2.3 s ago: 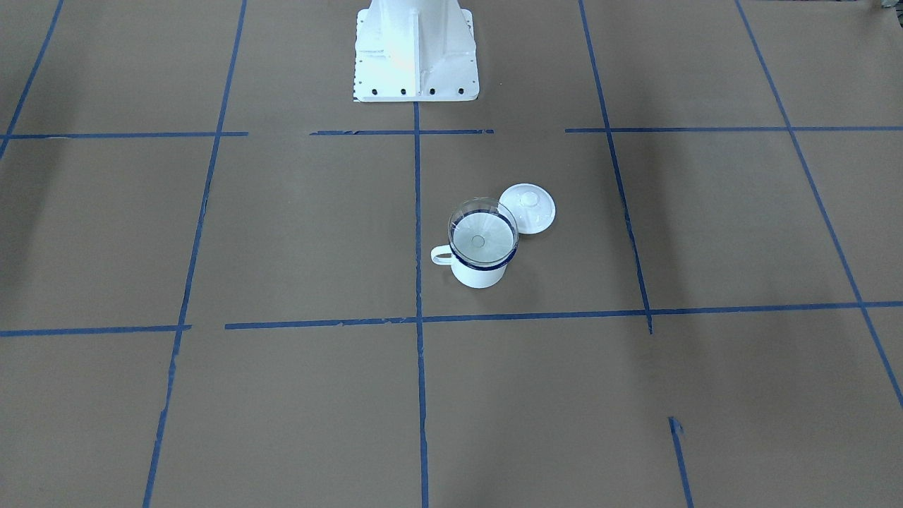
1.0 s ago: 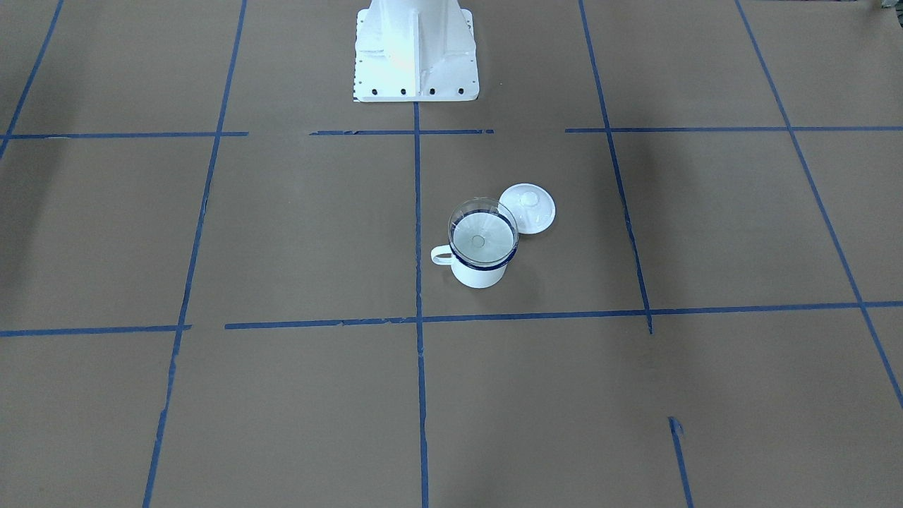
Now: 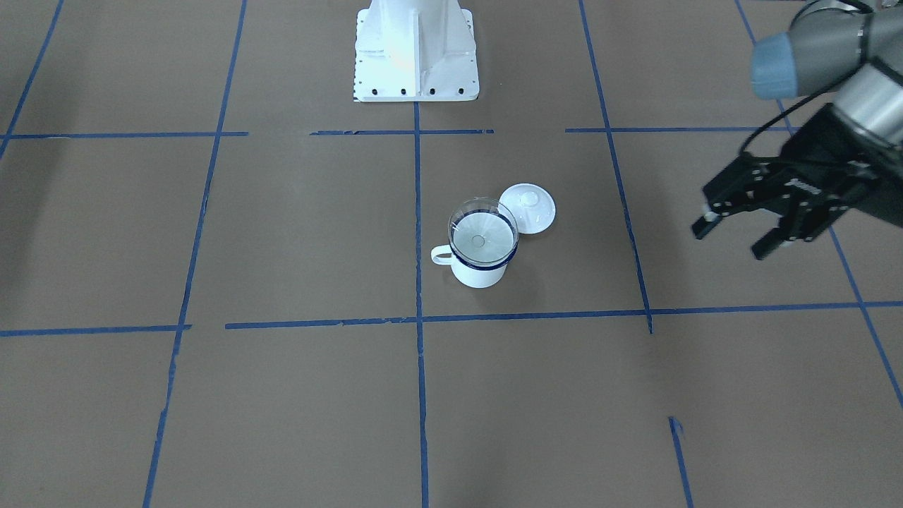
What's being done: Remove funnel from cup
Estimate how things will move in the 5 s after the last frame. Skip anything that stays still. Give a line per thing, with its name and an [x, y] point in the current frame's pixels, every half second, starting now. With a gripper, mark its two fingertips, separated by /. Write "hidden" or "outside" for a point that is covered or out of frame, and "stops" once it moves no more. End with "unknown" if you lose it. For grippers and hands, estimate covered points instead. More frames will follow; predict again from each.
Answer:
clear plastic funnel: [483, 234] [483, 234] [483, 234] [483, 233] [485, 225] [488, 217] [507, 237] [526, 272] [550, 371] [562, 379] [573, 388]
robot's left gripper: [761, 256]/[703, 236] [557, 240]/[498, 245] [485, 246]/[431, 260] [475, 243]/[430, 256] [458, 247]/[444, 251] [456, 231]/[453, 231] [462, 201]/[459, 201] [490, 275]/[488, 276] [542, 380]/[541, 381] [578, 409]/[577, 411] [580, 403]/[579, 404]

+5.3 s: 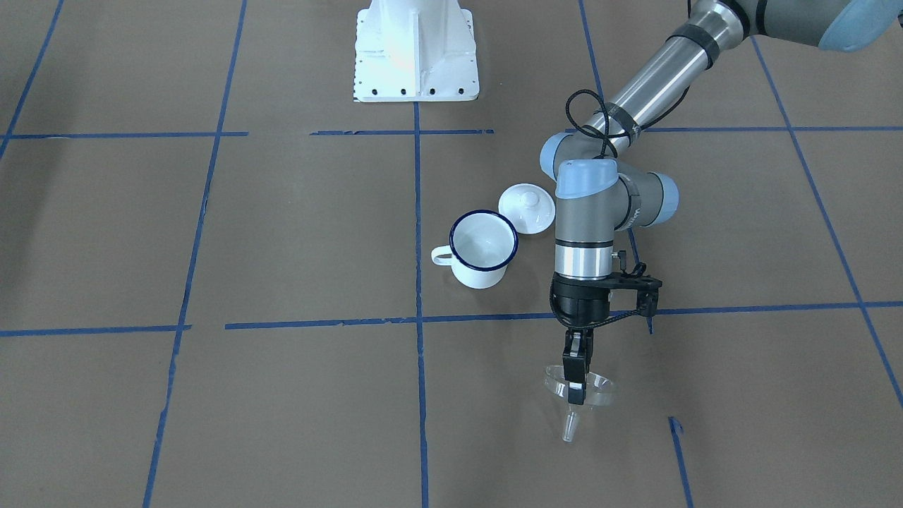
robot's left gripper: [578, 402]/[577, 404] [567, 373]/[548, 390] [572, 265]/[524, 280] [583, 197]/[525, 203] [549, 187]/[496, 188] [565, 209]/[517, 207] [559, 208]/[519, 207] [550, 204]/[515, 203] [545, 203]/[516, 203] [540, 204]/[523, 204] [544, 183]/[525, 183]

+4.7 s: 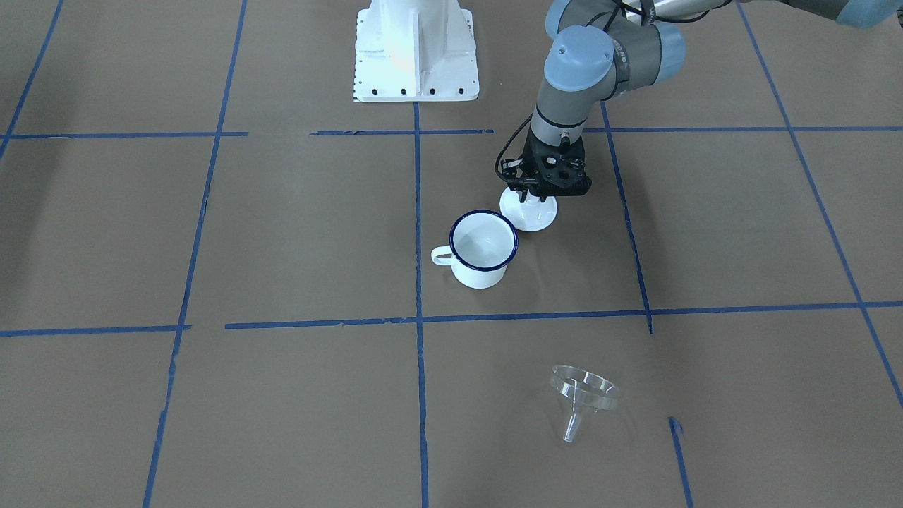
white round lid: [528, 206] [515, 207] [502, 208] [494, 213] [491, 222] [488, 232] stops
robot's left gripper: [541, 201]/[524, 201] [546, 170]/[526, 172] [526, 175]/[504, 177] [503, 210]/[481, 213] [501, 226]/[480, 229] stops

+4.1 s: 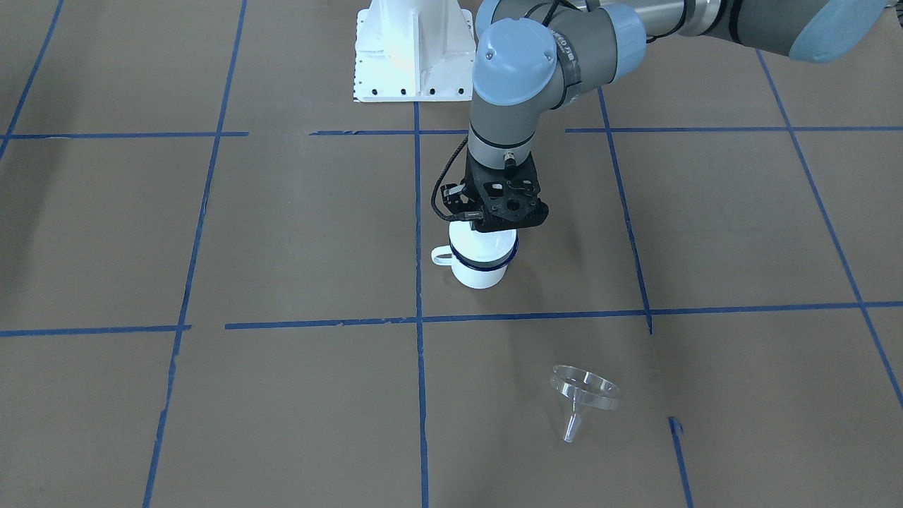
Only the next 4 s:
robot's left gripper: [495, 224]/[475, 227] [499, 225]/[479, 228] [500, 225]/[478, 228] [512, 216]/[458, 221] [570, 220]/[511, 218] [824, 245]/[750, 228] outside outside outside

